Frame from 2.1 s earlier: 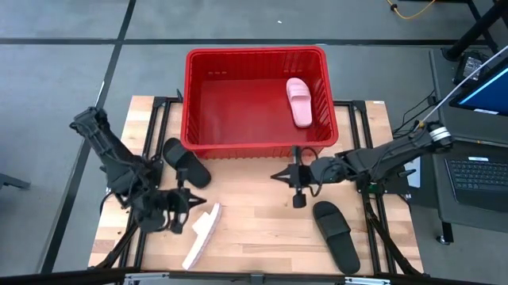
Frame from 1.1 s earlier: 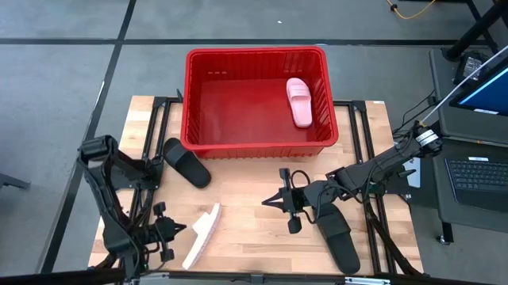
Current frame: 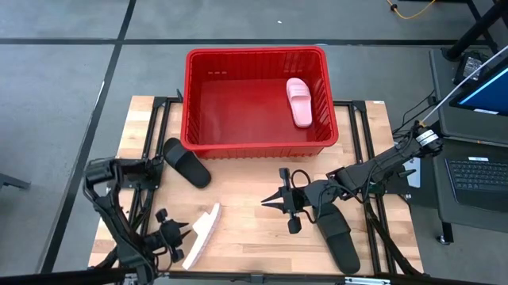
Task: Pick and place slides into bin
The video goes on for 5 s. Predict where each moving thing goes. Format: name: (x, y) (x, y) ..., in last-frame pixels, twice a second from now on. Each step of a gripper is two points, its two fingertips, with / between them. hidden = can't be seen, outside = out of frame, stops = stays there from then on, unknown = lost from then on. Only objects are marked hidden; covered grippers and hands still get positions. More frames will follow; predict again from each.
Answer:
pink slide: (202, 236) (203, 236) (204, 236) (206, 237) (211, 239) (216, 240) (220, 229) (232, 211) (245, 187) (249, 179) (251, 176)
robot's left gripper: (189, 224)/(192, 229) (196, 224)/(198, 229) (199, 222)/(201, 227) (202, 224)/(203, 227) (208, 226)/(208, 227) (210, 225)/(210, 225) (215, 213)/(215, 213) (228, 193)/(228, 194) (239, 173)/(239, 173) (241, 167)/(241, 167) (241, 164)/(242, 164)
robot's right gripper: (262, 205)/(262, 203) (262, 205)/(262, 203) (262, 205)/(261, 203) (261, 205)/(261, 202) (261, 204)/(261, 201) (261, 204)/(261, 201) (259, 204)/(259, 201) (260, 210)/(259, 207) (252, 200)/(252, 198) (250, 197)/(251, 194) (249, 196)/(250, 183)

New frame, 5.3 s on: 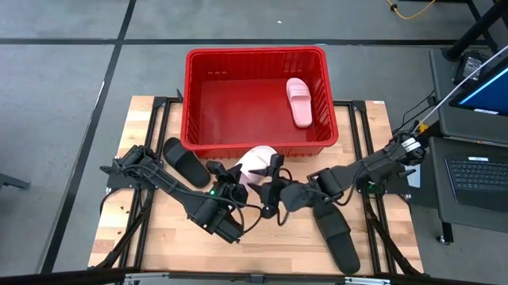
pink slide: (252, 174) (252, 169) (252, 169) (253, 169) (257, 173) (258, 171) (262, 156) (273, 115) (275, 95) (279, 83) (280, 79)
robot's left gripper: (242, 164)/(242, 164) (241, 163)/(241, 164) (242, 166)/(242, 166) (243, 169)/(243, 169) (248, 171)/(248, 171) (247, 176)/(247, 177) (234, 178)/(235, 180) (220, 151)/(221, 151) (216, 140)/(216, 140) (218, 114)/(218, 114) (249, 110)/(249, 110)
robot's right gripper: (247, 183)/(249, 171) (249, 176)/(252, 164) (252, 170)/(254, 159) (255, 168)/(258, 157) (259, 171)/(262, 163) (261, 169)/(262, 168) (267, 148)/(268, 148) (283, 97)/(283, 96) (283, 79)/(283, 78) (287, 68)/(288, 67) (289, 63)/(289, 62)

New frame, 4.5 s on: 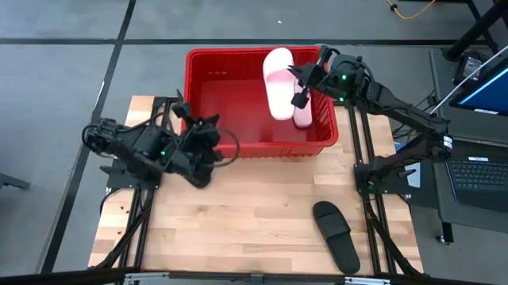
pink slide: (279, 83) (280, 79) (279, 84) (278, 89) (277, 94) (276, 98) stops
robot's left gripper: (218, 114)/(218, 114) (249, 110)/(249, 110) (233, 92)/(233, 92) (226, 87)/(226, 87) (222, 81)/(222, 81) (217, 73)/(217, 73) stops
robot's right gripper: (287, 68)/(288, 67) (289, 63)/(289, 62) (285, 70)/(286, 70) (284, 76)/(284, 75) (284, 82)/(284, 81) (284, 82)/(284, 81) (280, 90)/(280, 90) stops

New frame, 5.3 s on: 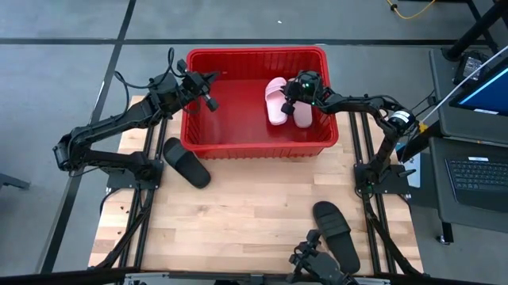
robot's left gripper: (219, 72)/(219, 72) (219, 72)/(219, 72) (219, 72)/(219, 72) (218, 72)/(218, 72) (220, 77)/(220, 77) (224, 95)/(224, 95) (219, 128)/(219, 129) (222, 150)/(222, 150) (228, 152)/(228, 152) (229, 152)/(229, 152) (228, 160)/(228, 160)
robot's right gripper: (280, 89)/(282, 87) (280, 90)/(281, 86) (279, 92)/(281, 86) (272, 81)/(275, 76) (264, 68)/(265, 66) (267, 84)/(267, 84) (285, 114)/(285, 114) (302, 162)/(302, 162) (322, 193)/(322, 193) (347, 224)/(347, 224) (353, 237)/(353, 237)

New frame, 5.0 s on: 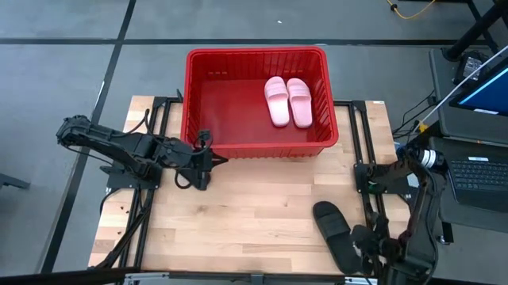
black slide: (337, 237) (337, 237) (337, 237) (337, 237) (337, 237) (337, 237) (333, 237) (325, 236) (317, 231) (307, 217) (298, 204)
robot's left gripper: (228, 160)/(228, 160) (228, 163)/(228, 163) (228, 163)/(228, 163) (228, 163)/(228, 163) (228, 163)/(228, 163) (228, 163)/(228, 163) (228, 163)/(228, 163) (228, 163)/(228, 163) (228, 172)/(227, 173) (236, 178)/(235, 184) (257, 186)/(255, 196)
robot's right gripper: (353, 237)/(353, 237) (351, 238)/(352, 236) (349, 238)/(352, 233) (347, 233)/(352, 223) (345, 229)/(349, 221) (347, 230)/(350, 222) (345, 229)/(345, 228) (336, 228)/(336, 227) (324, 214)/(325, 214) (313, 199)/(314, 199) (305, 188)/(306, 187)

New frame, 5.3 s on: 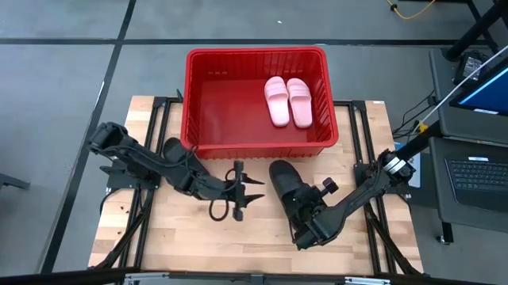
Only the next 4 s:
black slide: (292, 196) (289, 195) (285, 194) (283, 192) (281, 191) (279, 189) stops
robot's left gripper: (265, 184)/(265, 194) (272, 194)/(273, 204) (279, 193)/(281, 203) (279, 186)/(281, 194) (277, 178)/(280, 186) (277, 177)/(279, 183) (278, 184)/(278, 185) stops
robot's right gripper: (303, 185)/(304, 184) (300, 183)/(300, 183) (297, 182)/(297, 182) (295, 183)/(295, 183) (294, 184)/(294, 184) (293, 185)/(293, 185) (293, 185)/(293, 185) (290, 187)/(292, 185) (282, 193)/(290, 186)

